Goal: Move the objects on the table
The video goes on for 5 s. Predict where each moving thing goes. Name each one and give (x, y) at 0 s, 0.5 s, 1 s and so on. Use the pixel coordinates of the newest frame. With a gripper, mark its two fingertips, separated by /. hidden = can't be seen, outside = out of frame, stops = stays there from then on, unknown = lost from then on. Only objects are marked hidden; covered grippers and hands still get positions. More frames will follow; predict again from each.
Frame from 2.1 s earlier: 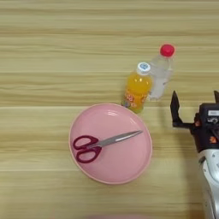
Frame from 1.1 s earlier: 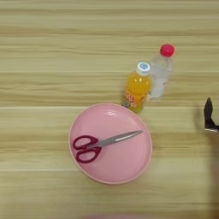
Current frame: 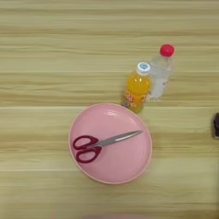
purple rectangular block: hidden hidden hidden (217, 117) (211, 125) (203, 134) (195, 143) (194, 141) (192, 140) hidden hidden
black robot gripper: (217, 113)/(217, 116) (217, 112)/(217, 114) (217, 113)/(217, 113) (210, 115)/(217, 114) (202, 123)/(213, 121) (195, 132)/(206, 130) (187, 141)/(199, 139) (185, 136)/(209, 130) (183, 130)/(217, 121) (153, 130)/(180, 104) (135, 134)/(155, 101)

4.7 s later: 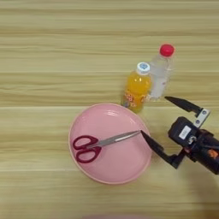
red-handled scissors: (101, 145) (101, 145) (101, 145) (101, 145) (101, 145) (101, 145) (100, 145) (100, 146) (99, 141) (99, 134) (103, 125)
black robot gripper: (141, 130)/(165, 97) (131, 137)/(148, 103) (121, 145)/(132, 109) (111, 152)/(115, 115) (109, 154)/(114, 118) (109, 158)/(116, 124) (111, 156)/(117, 129) (112, 150)/(116, 134) (113, 148)/(115, 139) (113, 145)/(116, 137) (116, 138)/(119, 131)

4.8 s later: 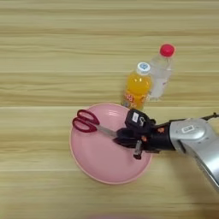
red-handled scissors: (100, 128) (108, 122) (117, 115) (126, 109) (149, 109) (172, 108) (193, 107) (196, 108) (196, 110) stops
black robot gripper: (113, 140)/(116, 132) (122, 136)/(125, 128) (130, 131)/(134, 124) (139, 126)/(143, 119) (162, 127)/(166, 120) (184, 128)/(189, 122) (201, 126)/(207, 121) (204, 125)/(210, 121) (202, 125)/(212, 119) (195, 128)/(217, 115) (185, 120)/(215, 106)

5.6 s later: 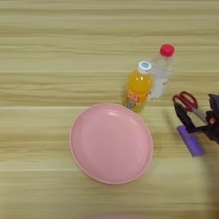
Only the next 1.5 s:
black robot gripper: (174, 101)/(208, 94) (149, 101)/(183, 96) (134, 94)/(167, 86) (129, 85)/(161, 75)

